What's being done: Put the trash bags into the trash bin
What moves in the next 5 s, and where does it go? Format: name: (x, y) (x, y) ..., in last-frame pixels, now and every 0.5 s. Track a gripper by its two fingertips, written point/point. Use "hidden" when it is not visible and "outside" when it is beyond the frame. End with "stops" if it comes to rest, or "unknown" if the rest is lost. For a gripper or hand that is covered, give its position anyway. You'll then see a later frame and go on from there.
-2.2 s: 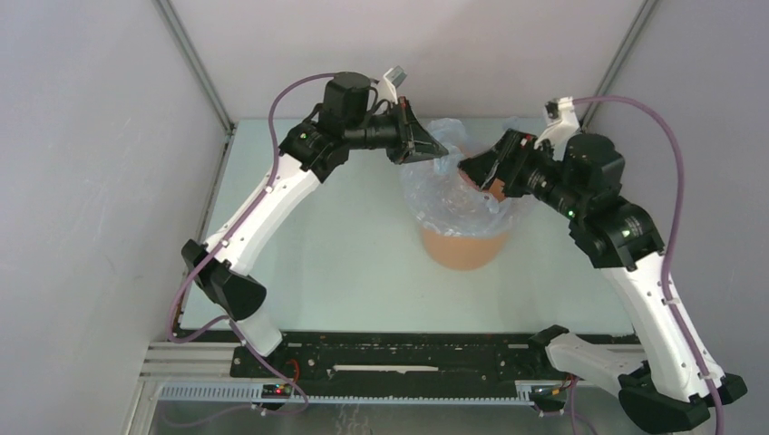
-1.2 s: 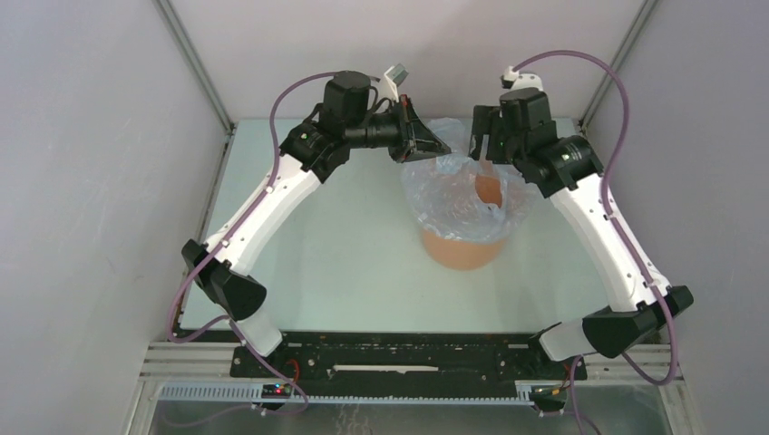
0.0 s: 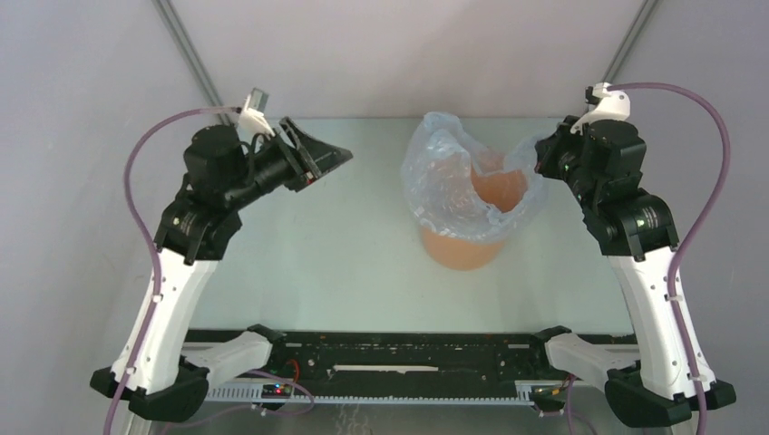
translucent blue trash bag: (469, 181) (477, 178) (491, 175) (483, 181) (482, 181) (482, 181) (481, 180) (482, 182) (483, 182) (483, 182) (478, 189)
robot's left gripper: (343, 160)/(354, 152) (437, 183)/(440, 182) (468, 205)/(470, 205) (446, 193)/(463, 192) (431, 149)/(456, 141) (481, 146)/(497, 137) (482, 130)/(482, 130) (471, 155)/(494, 142) (490, 152)/(498, 147) (439, 143)/(439, 143) (420, 191)/(420, 191)
robot's right gripper: (541, 143)/(541, 143) (546, 145)/(546, 145) (543, 149)/(543, 149) (534, 156)/(534, 156) (532, 152)/(532, 152) (532, 151)/(532, 151) (535, 150)/(535, 150) (536, 150)/(536, 150) (539, 151)/(539, 151) (559, 161)/(559, 161) (559, 192)/(559, 193)

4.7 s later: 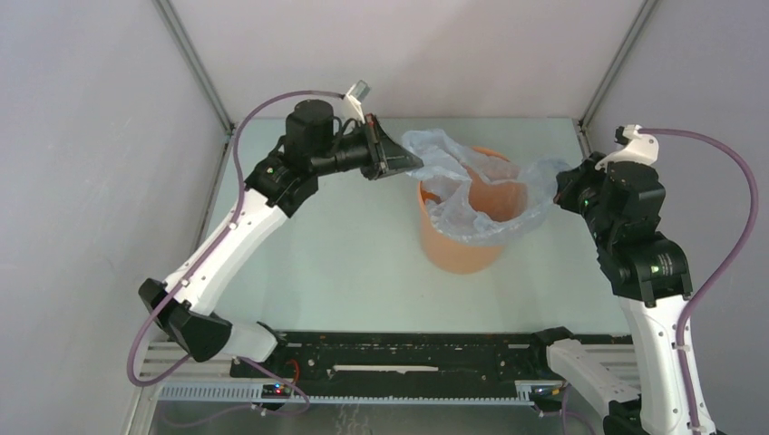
translucent blue trash bag: (481, 187) (475, 190) (470, 192) (463, 194) (458, 195) (461, 191) (463, 191) (465, 189) (466, 188) (467, 190) (464, 196)
robot's left gripper: (423, 163)/(423, 163) (419, 193)/(419, 193) (415, 189)/(415, 189) (406, 184)/(406, 184) (407, 167)/(407, 167) (404, 172)/(404, 172) (403, 174)/(403, 174) (406, 172)/(406, 172) (407, 173)/(407, 173) (405, 177)/(405, 177) (377, 216)/(377, 216)
robot's right gripper: (562, 174)/(562, 174) (551, 203)/(573, 209) (507, 154)/(533, 153) (461, 199)/(466, 199) (450, 228)/(456, 228) (442, 225)/(458, 224) (457, 182)/(484, 182) (467, 158)/(490, 158) (501, 165)/(538, 164) (502, 159)/(504, 158) (549, 206)/(549, 206)

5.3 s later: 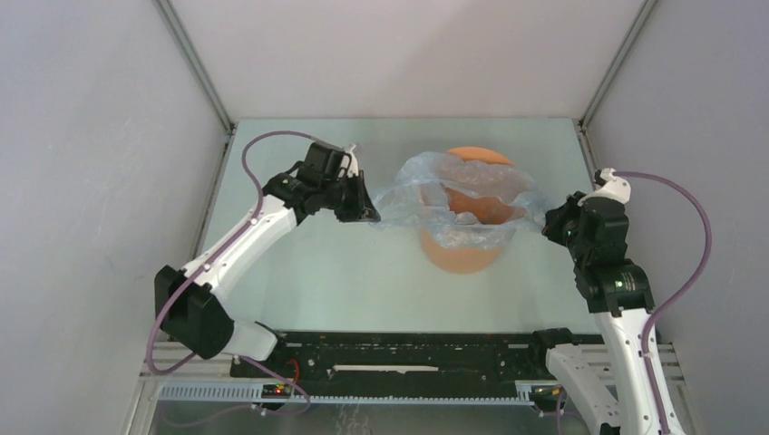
robot's left gripper: (378, 218)/(378, 218) (384, 227)/(384, 227) (381, 242)/(381, 242) (380, 229)/(386, 228) (354, 210)/(377, 212) (373, 193)/(394, 205) (387, 198)/(402, 206) (396, 179)/(397, 180) (402, 162)/(402, 162) (407, 164)/(407, 164) (420, 150)/(420, 150)
robot's right gripper: (550, 213)/(550, 213) (558, 223)/(558, 223) (560, 240)/(560, 240) (539, 224)/(553, 231) (530, 226)/(558, 234) (501, 211)/(531, 205) (507, 198)/(534, 189) (532, 178)/(537, 177) (527, 165)/(527, 165) (519, 159)/(519, 159) (503, 170)/(503, 170)

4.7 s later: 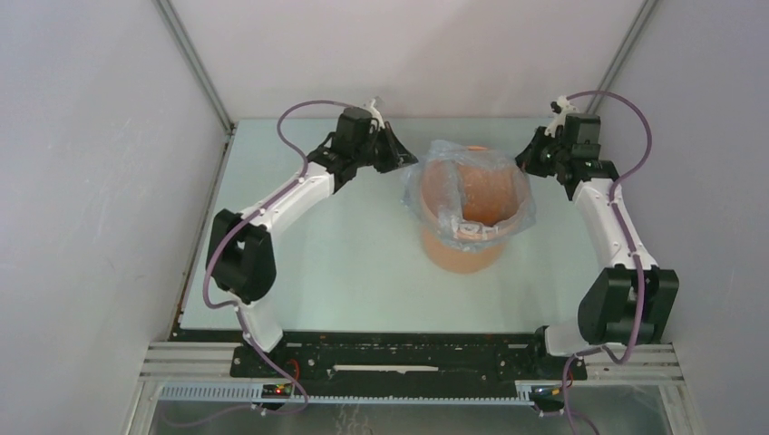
translucent blue trash bag: (467, 196) (463, 196) (460, 199) (462, 206) (465, 210) stops
robot's left gripper: (416, 160)/(416, 160) (417, 157)/(417, 157) (403, 186)/(403, 186) (411, 213)/(411, 213) (411, 217)/(411, 217) (416, 227)/(416, 227) (410, 235)/(410, 235) (408, 234)/(408, 234) (406, 235)/(406, 235) (407, 236)/(407, 236) (400, 234)/(408, 232)
robot's right gripper: (514, 161)/(514, 161) (499, 180)/(499, 180) (501, 184)/(501, 184) (510, 189)/(514, 191) (538, 152)/(565, 161) (458, 213)/(468, 214) (435, 231)/(444, 231) (435, 231)/(455, 232) (458, 196)/(471, 197) (456, 199)/(469, 199) (451, 195)/(478, 193)

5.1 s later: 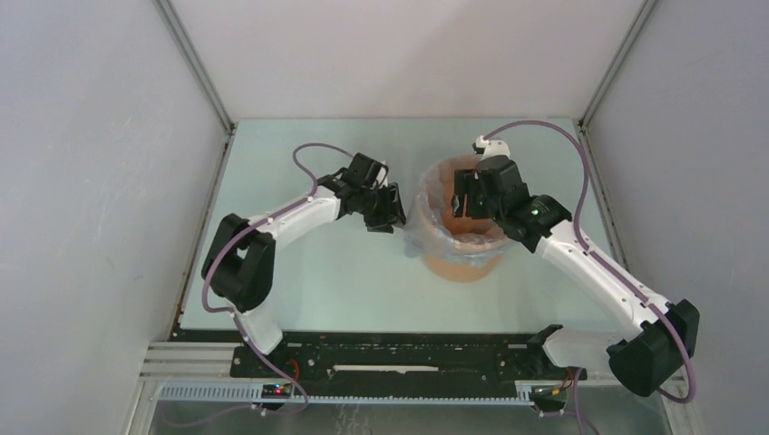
robot's left gripper: (394, 230)/(408, 227) (370, 205)/(391, 199) (382, 201)/(400, 190) (388, 207)/(407, 196) (386, 205)/(406, 195) (386, 205)/(406, 195) (385, 204)/(406, 193) (375, 210)/(397, 198) (362, 217)/(386, 207) (382, 216)/(403, 206) (398, 212)/(420, 201)
robot's right gripper: (454, 202)/(479, 200) (475, 191)/(503, 195) (555, 209)/(584, 225) (526, 231)/(543, 249) (518, 245)/(521, 250) (545, 219)/(559, 233) (474, 188)/(495, 189) (454, 237)/(470, 234) (446, 235)/(465, 233) (452, 206)/(476, 206) (473, 225)/(495, 225)

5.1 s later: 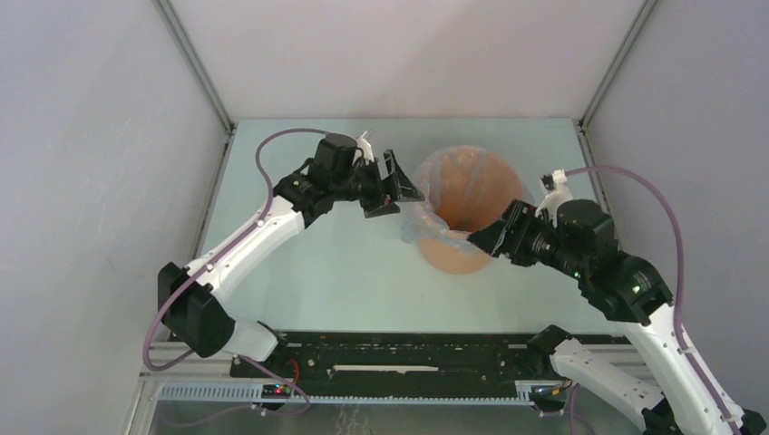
translucent blue trash bag: (467, 201) (469, 201) (469, 199) (467, 199) (466, 200) (464, 201) (465, 201) (475, 197) (489, 192) (508, 186) (516, 183)
orange trash bin: (466, 210) (466, 210) (467, 209) (467, 206) (465, 203) (464, 201) (464, 201) (474, 198) (489, 193) (510, 186) (518, 183)
robot's left gripper: (401, 209)/(423, 197) (405, 207)/(425, 195) (408, 213)/(426, 202) (409, 215)/(427, 204) (408, 212)/(427, 201) (398, 202)/(422, 193) (394, 197)/(417, 189) (387, 197)/(410, 188) (403, 231)/(416, 214) (462, 207)/(474, 189) (389, 192)/(410, 175)
robot's right gripper: (469, 236)/(488, 242) (465, 246)/(477, 263) (468, 236)/(477, 253) (469, 247)/(475, 255) (477, 259)/(490, 268) (508, 218)/(534, 228) (520, 174)/(544, 189) (507, 182)/(535, 193) (520, 213)/(548, 223) (523, 227)/(552, 238) (521, 216)/(553, 225)

